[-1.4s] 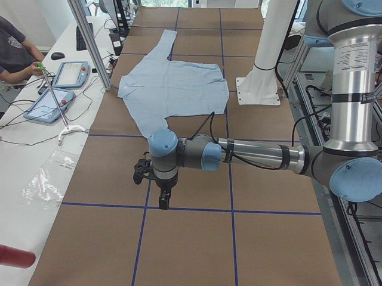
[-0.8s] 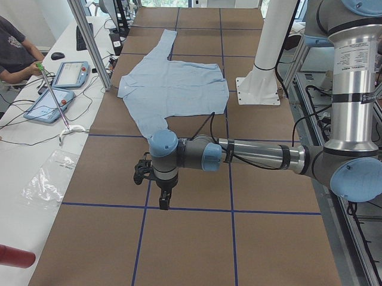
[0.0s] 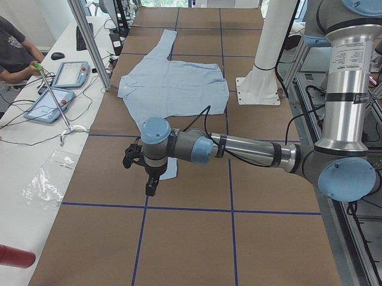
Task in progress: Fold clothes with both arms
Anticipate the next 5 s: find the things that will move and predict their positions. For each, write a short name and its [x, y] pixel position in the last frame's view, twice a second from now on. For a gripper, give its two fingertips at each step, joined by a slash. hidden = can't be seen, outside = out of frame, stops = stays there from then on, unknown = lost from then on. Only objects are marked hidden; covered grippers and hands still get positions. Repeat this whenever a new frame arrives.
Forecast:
robot's left gripper: [149, 188]/[157, 169] [142, 183]/[153, 165] [141, 182]/[151, 164] [139, 180]/[151, 162] [138, 178]/[150, 161] [137, 177]/[149, 159] [136, 175]/[148, 157] [137, 171]/[149, 154] [136, 169]/[148, 152] [135, 167]/[147, 150] [135, 166]/[146, 149]
robot's right gripper: [192, 8]/[191, 4] [185, 15]/[182, 12] [173, 22]/[170, 18] [168, 26]/[164, 21] [165, 28]/[161, 22] [168, 30]/[164, 25] [169, 31]/[166, 27] [169, 31]/[165, 27] [169, 34]/[166, 30] stops

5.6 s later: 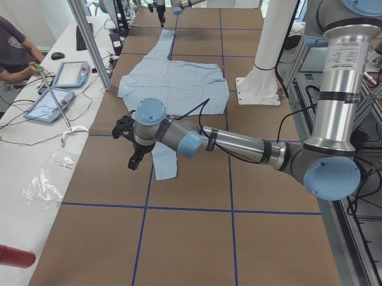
robot's left gripper: [135, 167]/[146, 150] [135, 169]/[146, 151] [135, 169]/[146, 151] [135, 168]/[146, 150] [135, 166]/[146, 149] [134, 166]/[146, 148] [134, 165]/[145, 148] [134, 167]/[146, 150] [133, 173]/[145, 155] [132, 180]/[144, 163] [133, 183]/[144, 165]
robot's right gripper: [162, 27]/[162, 27] [162, 26]/[162, 26] [165, 29]/[163, 26] [166, 31]/[162, 26] [166, 33]/[163, 29] [166, 33]/[165, 31] [165, 32]/[165, 32] [162, 26]/[162, 26] [159, 29]/[159, 29] [161, 51]/[161, 50] [156, 62]/[156, 62]

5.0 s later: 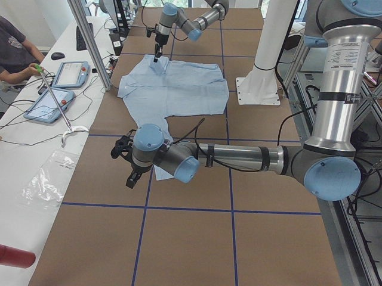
robot's left gripper: [133, 183]/[144, 165] [133, 184]/[144, 166] [133, 185]/[144, 167] [132, 185]/[144, 167] [133, 185]/[144, 167] [135, 180]/[144, 162] [152, 171]/[155, 154] [162, 177]/[163, 162] [167, 178]/[168, 165] [168, 181]/[169, 168] [168, 182]/[169, 171]
robot's right gripper: [155, 62]/[155, 62] [148, 75]/[148, 75] [149, 85]/[149, 85] [150, 89]/[150, 89] [152, 93]/[150, 88] [154, 89]/[154, 81] [162, 68]/[163, 60] [170, 54]/[171, 48] stops

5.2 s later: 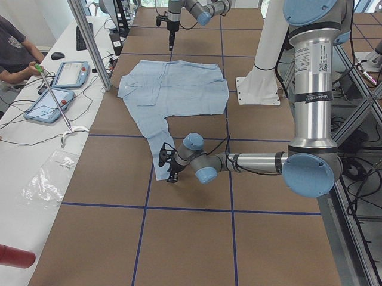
light blue long-sleeved shirt: [169, 98] [169, 98] [170, 97] [170, 96] [170, 94] [171, 92] [172, 90] stops
robot's left gripper: [168, 181]/[169, 172] [168, 178]/[168, 174] [168, 173]/[168, 173] [170, 154]/[170, 154] [159, 117]/[159, 116] [148, 72]/[148, 71] [151, 54]/[151, 54] [158, 59]/[158, 59] [167, 61]/[167, 61] [177, 65]/[172, 57] [181, 73]/[176, 61]
robot's right gripper: [171, 52]/[172, 46] [171, 51]/[172, 45] [171, 51]/[172, 45] [171, 46]/[172, 39] [176, 36]/[175, 29] [184, 28]/[183, 21] [187, 27]/[186, 20] [187, 27]/[186, 21] [188, 28]/[186, 22] [186, 29]/[185, 23] [186, 31]/[184, 27]

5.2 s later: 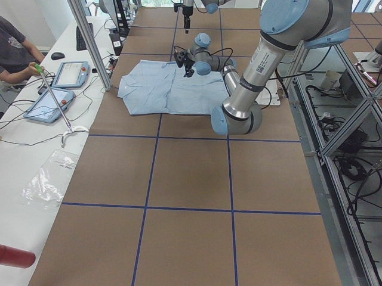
robot's left gripper: [184, 77]/[179, 65] [194, 83]/[190, 70] [197, 83]/[194, 70] [197, 83]/[194, 70] [197, 82]/[194, 69] [197, 82]/[193, 70] [196, 83]/[193, 70] [196, 83]/[193, 70] [198, 84]/[194, 71] [212, 97]/[207, 86] [220, 106]/[216, 97]
robot's right gripper: [187, 35]/[186, 30] [197, 46]/[196, 41] [208, 59]/[208, 53] [214, 66]/[213, 60] [213, 69]/[213, 63] [213, 69]/[213, 65] [213, 69]/[213, 66] [213, 67]/[213, 67] [212, 64]/[212, 64] [211, 62]/[211, 62] [211, 61]/[211, 61]

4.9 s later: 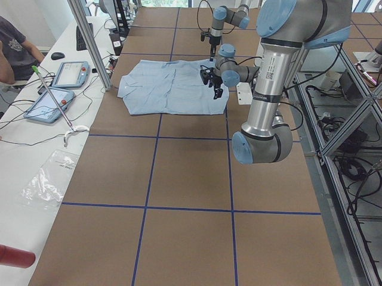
robot's left gripper: [220, 105]/[215, 95] [220, 111]/[216, 103] [220, 114]/[216, 107] [220, 115]/[217, 109] [220, 116]/[218, 110] [220, 114]/[219, 111] [220, 109]/[220, 109] [218, 104]/[218, 104] [215, 105]/[215, 104] [212, 103]/[212, 103] [207, 95]/[207, 95]
robot's right gripper: [211, 61]/[211, 61] [210, 61]/[210, 61] [210, 60]/[210, 60] [210, 60]/[210, 60] [209, 59]/[209, 59] [209, 58]/[209, 58] [208, 57]/[208, 57] [208, 55]/[208, 55] [204, 50]/[204, 50] [201, 46]/[201, 46] [196, 44]/[196, 44]

